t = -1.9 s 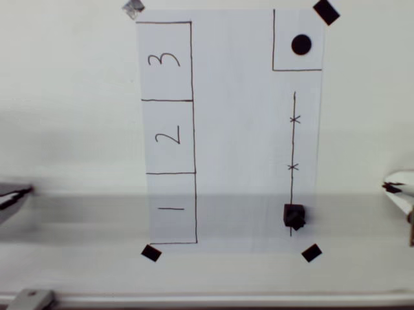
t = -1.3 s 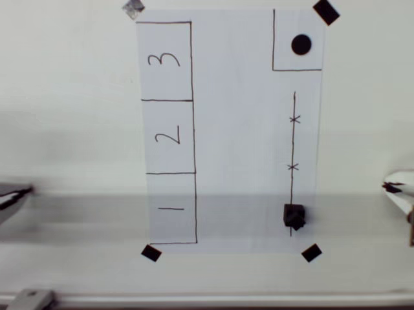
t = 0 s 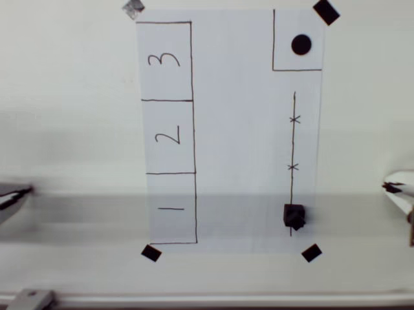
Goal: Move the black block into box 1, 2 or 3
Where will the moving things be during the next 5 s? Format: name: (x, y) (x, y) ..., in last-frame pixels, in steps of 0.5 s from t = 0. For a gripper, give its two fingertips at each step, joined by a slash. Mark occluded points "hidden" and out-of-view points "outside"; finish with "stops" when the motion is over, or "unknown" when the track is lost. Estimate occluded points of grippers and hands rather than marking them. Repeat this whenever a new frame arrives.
gripper: (386, 187)/(386, 187) (386, 187)/(386, 187) (386, 187)/(386, 187) (386, 187)/(386, 187) (386, 187)/(386, 187) (396, 199)/(396, 196) (379, 222)/(379, 212) (344, 233)/(344, 211) (319, 236)/(317, 204) (303, 244)/(299, 205) (301, 243)/(296, 205)

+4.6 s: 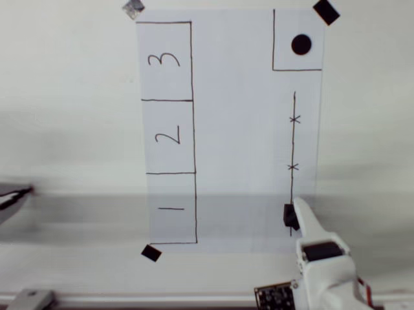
black block: (294, 216) (294, 216) (294, 216) (294, 216) (295, 222) (289, 228) (260, 235) (233, 225) (205, 218) (181, 212) (172, 209)
gripper: (304, 246)/(299, 207) (301, 242)/(296, 204) (303, 236)/(297, 199) (300, 233)/(294, 197) (298, 234)/(296, 222) (294, 235)/(293, 224) (262, 248)/(262, 235) (235, 236)/(235, 223) (207, 225)/(208, 212) (183, 218)/(184, 206) (171, 218)/(173, 206)

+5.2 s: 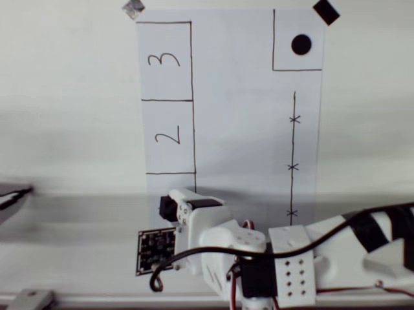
gripper: (173, 219)/(174, 206) (174, 224)/(175, 205) (177, 221)/(180, 191) (180, 231)/(183, 200) (188, 262)/(191, 225) (258, 263)/(258, 263) (328, 233)/(328, 233) (358, 207)/(358, 207) (359, 199)/(359, 199) (362, 195)/(362, 195) (386, 187)/(386, 187)

